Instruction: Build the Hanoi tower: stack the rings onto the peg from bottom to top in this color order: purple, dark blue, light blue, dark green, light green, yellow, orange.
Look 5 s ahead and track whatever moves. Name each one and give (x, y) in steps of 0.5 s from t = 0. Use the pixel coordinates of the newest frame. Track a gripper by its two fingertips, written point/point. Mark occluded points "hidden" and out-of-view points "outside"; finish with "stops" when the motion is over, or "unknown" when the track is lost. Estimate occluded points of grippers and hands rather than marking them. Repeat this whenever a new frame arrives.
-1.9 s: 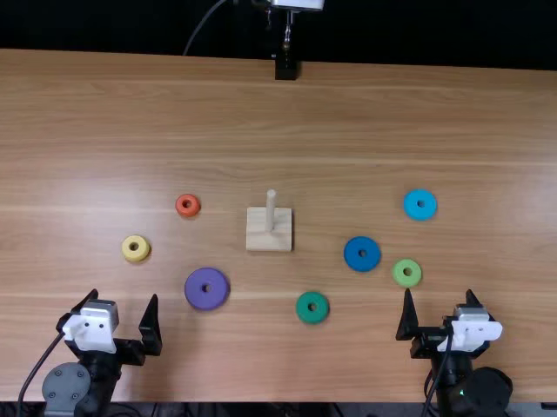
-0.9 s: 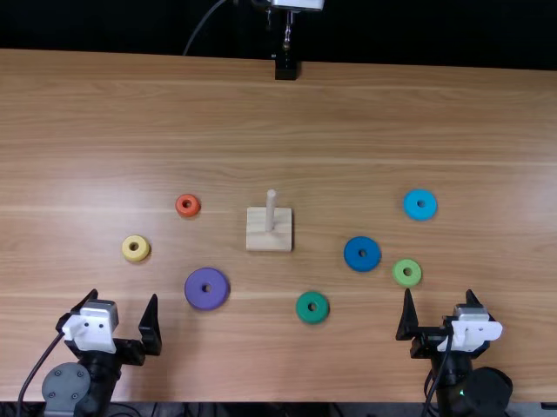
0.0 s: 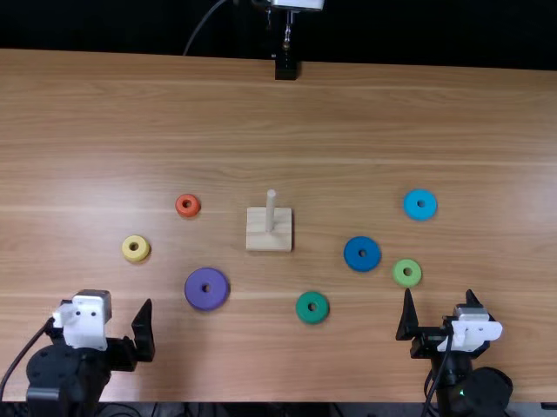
robot's left gripper: (90, 298)/(149, 300) (73, 284)/(137, 282) (109, 265)/(166, 274) (173, 262)/(218, 291) (181, 265)/(225, 294) (183, 275)/(225, 304) (180, 283)/(221, 312) (188, 275)/(228, 304) (190, 272)/(231, 300) (191, 273)/(230, 300) (184, 289)/(219, 313)

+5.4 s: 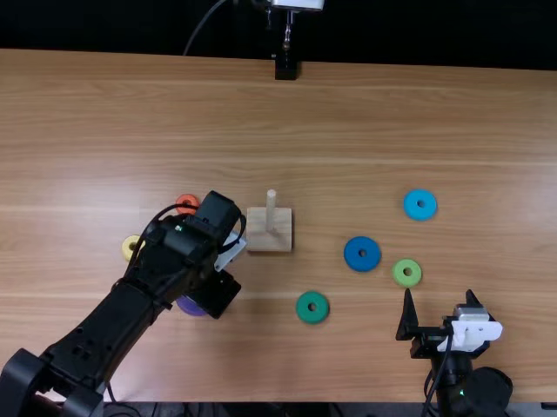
purple ring: (197, 295) (211, 249) (230, 213) (249, 199) (270, 194) (270, 194) (270, 207) (269, 220) (268, 226) stops
robot's left gripper: (183, 276)/(220, 302) (193, 227)/(235, 256) (216, 185)/(259, 212) (237, 175)/(278, 203) (254, 172)/(295, 199) (255, 173)/(295, 200) (254, 176)/(295, 204) (252, 174)/(298, 204) (211, 91)/(271, 119) (114, 137)/(182, 154) (61, 232)/(130, 238)

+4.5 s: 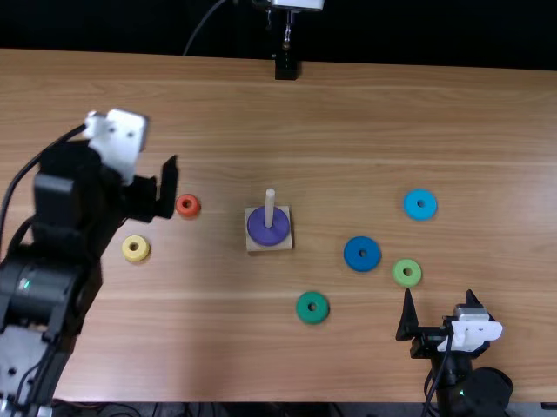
robot's left gripper: (104, 143)/(173, 159) (61, 237)/(130, 243) (75, 278)/(137, 282) (82, 285)/(142, 289) (83, 283)/(144, 288) (86, 291)/(145, 295) stops
robot's right gripper: (407, 290)/(466, 290) (407, 290)/(466, 290) (408, 290)/(466, 290) (407, 290)/(466, 290) (407, 290)/(466, 290) (407, 290)/(466, 290) (407, 290)/(466, 290) (407, 290)/(466, 290) (441, 274)/(506, 281) (433, 228)/(502, 227) (383, 209)/(441, 209)

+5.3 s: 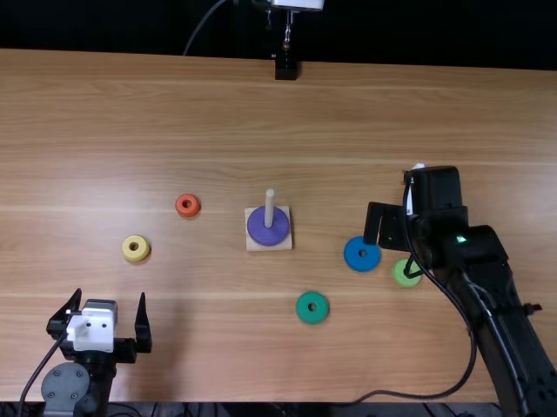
dark blue ring: (362, 254) (362, 254) (362, 254) (362, 254) hidden hidden hidden hidden (281, 179) (273, 181) (266, 185)
robot's right gripper: (366, 217)/(419, 222) (343, 237)/(393, 238) (337, 249)/(386, 249) (334, 256)/(382, 256) (338, 257)/(373, 256) (330, 239)/(367, 237) (296, 214)/(338, 206) (267, 195)/(309, 184) (254, 190)/(295, 178) (246, 195)/(287, 182) (243, 197)/(284, 184)

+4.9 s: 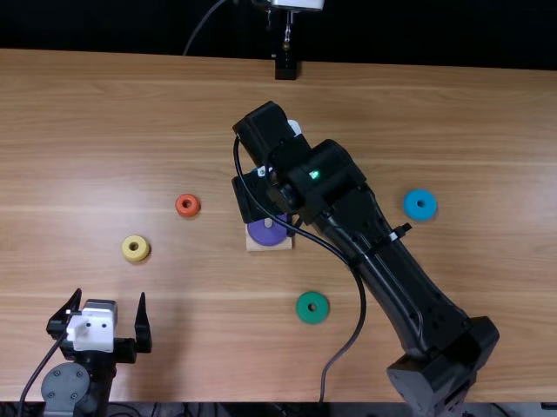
dark blue ring: (266, 185) hidden hidden hidden hidden hidden hidden hidden hidden hidden (346, 241)
robot's right gripper: (243, 197)/(284, 184) (243, 198)/(284, 185) (245, 203)/(286, 190) (251, 198)/(292, 186) (251, 199)/(291, 187) (249, 197)/(289, 185) (255, 192)/(295, 180) (298, 188)/(341, 180) (338, 223)/(378, 222) (331, 229)/(369, 227) (327, 243)/(363, 240)

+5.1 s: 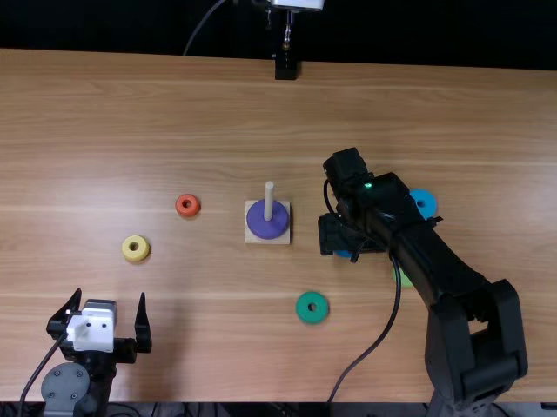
dark blue ring: (346, 241) (338, 247) (337, 248) (337, 248) (337, 248) (337, 248) (337, 248) (337, 248) (338, 248) (325, 217) (307, 187)
robot's right gripper: (325, 246)/(361, 242) (319, 250)/(358, 246) (312, 237)/(358, 239) (311, 236)/(359, 241) (310, 236)/(359, 241) (310, 236)/(359, 241) (310, 240)/(359, 244) (314, 242)/(354, 246) (317, 240)/(353, 242) (300, 213)/(341, 205) (279, 188)/(321, 174)

